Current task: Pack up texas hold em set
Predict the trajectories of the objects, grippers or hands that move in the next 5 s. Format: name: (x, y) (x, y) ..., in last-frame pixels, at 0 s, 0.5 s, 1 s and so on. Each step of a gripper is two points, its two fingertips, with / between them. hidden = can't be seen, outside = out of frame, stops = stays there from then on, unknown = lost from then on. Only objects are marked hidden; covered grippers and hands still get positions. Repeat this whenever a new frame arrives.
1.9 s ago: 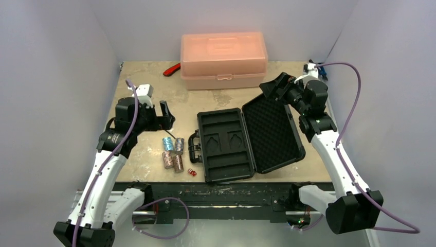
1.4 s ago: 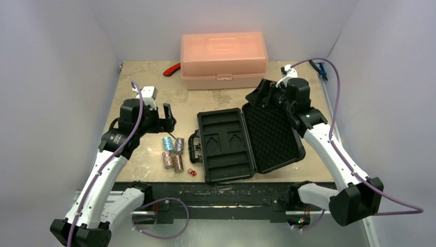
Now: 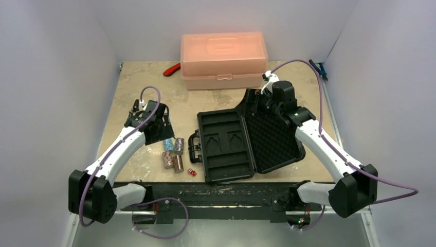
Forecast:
blue poker chip stack: (168, 144) (168, 144) (168, 144) (168, 144) (168, 144) (168, 144) (168, 144) (168, 143) (169, 139) (170, 135) (174, 132)
robot's left gripper: (155, 141)/(170, 136) (163, 144)/(172, 141) (162, 146)/(172, 143) (162, 147)/(172, 145) (163, 147)/(173, 144) (163, 145)/(172, 143) (163, 144)/(172, 142) (164, 143)/(172, 141) (163, 138)/(171, 136) (164, 131)/(172, 129) (171, 126)/(178, 124)
robot's right gripper: (235, 109)/(251, 108) (233, 111)/(248, 110) (232, 112)/(247, 111) (232, 113)/(246, 112) (232, 114)/(247, 113) (232, 114)/(247, 113) (232, 114)/(247, 113) (232, 114)/(247, 113) (232, 114)/(247, 113) (225, 114)/(238, 111) (208, 122)/(219, 117)

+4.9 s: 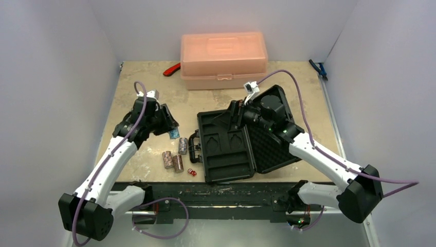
blue poker chip stack: (174, 132) (178, 131) (181, 130) (183, 128) (184, 128) (185, 127) (185, 127) (190, 125) (197, 122) (204, 118) hidden
robot's left gripper: (170, 127)/(177, 124) (175, 124)/(182, 121) (178, 125)/(185, 122) (180, 124)/(186, 122) (181, 123)/(187, 121) (181, 123)/(187, 120) (179, 123)/(187, 119) (168, 124)/(183, 121) (145, 134)/(166, 131) (140, 143)/(162, 141) (141, 143)/(163, 142)
robot's right gripper: (212, 121)/(223, 117) (194, 130)/(206, 127) (182, 132)/(193, 129) (179, 132)/(189, 129) (179, 131)/(188, 129) (178, 132)/(185, 130) (179, 131)/(184, 130) (187, 136)/(193, 133) (197, 123)/(202, 117) (207, 121)/(209, 113) (218, 116)/(219, 109)

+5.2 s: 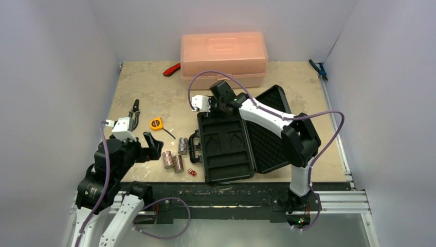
robot's right gripper: (217, 113)/(217, 106) (218, 110)/(218, 102) (220, 112)/(220, 105) (213, 117)/(213, 110) (212, 119)/(211, 112) (212, 120)/(211, 113) (210, 123)/(208, 108) (208, 124)/(208, 109) (208, 110)/(219, 100) (221, 110)/(227, 109) (221, 118)/(224, 117)

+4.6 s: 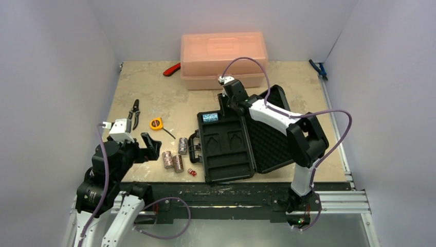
robot's left gripper: (138, 143)/(160, 142) (139, 142)/(160, 141) (138, 142)/(160, 141) (138, 142)/(160, 141) (138, 142)/(160, 141) (137, 142)/(159, 141) (141, 143)/(163, 140) (151, 145)/(171, 141) (160, 143)/(176, 140) (165, 138)/(178, 137) (169, 143)/(181, 143)
robot's right gripper: (221, 112)/(225, 111) (220, 118)/(222, 118) (218, 119)/(220, 118) (216, 119)/(219, 119) (213, 119)/(216, 119) (210, 120)/(216, 119) (214, 109)/(225, 106) (223, 117)/(240, 111) (229, 125)/(246, 119) (230, 128)/(246, 122) (229, 130)/(245, 123)

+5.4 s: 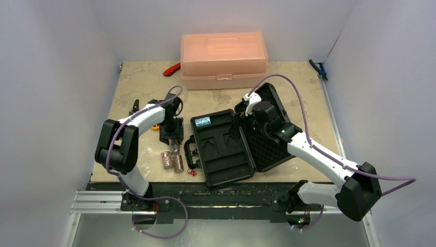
grey-purple poker chip stack: (174, 145) (174, 145) (175, 145) (175, 143) (176, 137) (181, 133) (188, 134) (192, 136) stops
robot's left gripper: (170, 144)/(180, 143) (170, 144)/(180, 144) (172, 143)/(180, 142) (172, 141)/(180, 141) (171, 132)/(179, 131) (175, 129)/(183, 128) (182, 131)/(189, 130) (184, 132)/(191, 131) stops
robot's right gripper: (230, 131)/(245, 124) (229, 131)/(245, 124) (229, 131)/(245, 124) (230, 130)/(246, 124) (228, 130)/(243, 123) (221, 131)/(232, 121) (208, 145)/(215, 127) (200, 148)/(206, 127) (193, 144)/(199, 125) (188, 139)/(194, 124) (187, 139)/(192, 126)

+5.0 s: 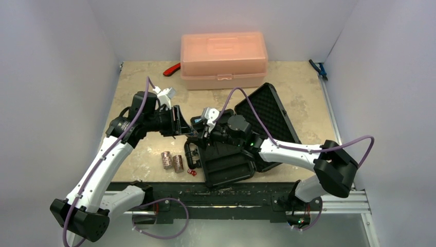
grey-purple poker chip stack: (194, 135) (194, 135) (194, 135) (198, 134) (213, 122) hidden hidden hidden hidden hidden hidden
robot's left gripper: (186, 131)/(192, 131) (185, 131)/(192, 130) (179, 131)/(192, 130) (161, 132)/(179, 133) (147, 142)/(166, 143) (143, 144)/(163, 144) stops
robot's right gripper: (187, 139)/(192, 126) (187, 137)/(190, 130) (188, 139)/(191, 131) (195, 140)/(197, 132) (210, 120)/(212, 111) (218, 119)/(218, 111) (221, 115)/(221, 107) (221, 120)/(220, 113) (220, 120)/(218, 113) (216, 121)/(215, 114) (215, 122)/(214, 112)

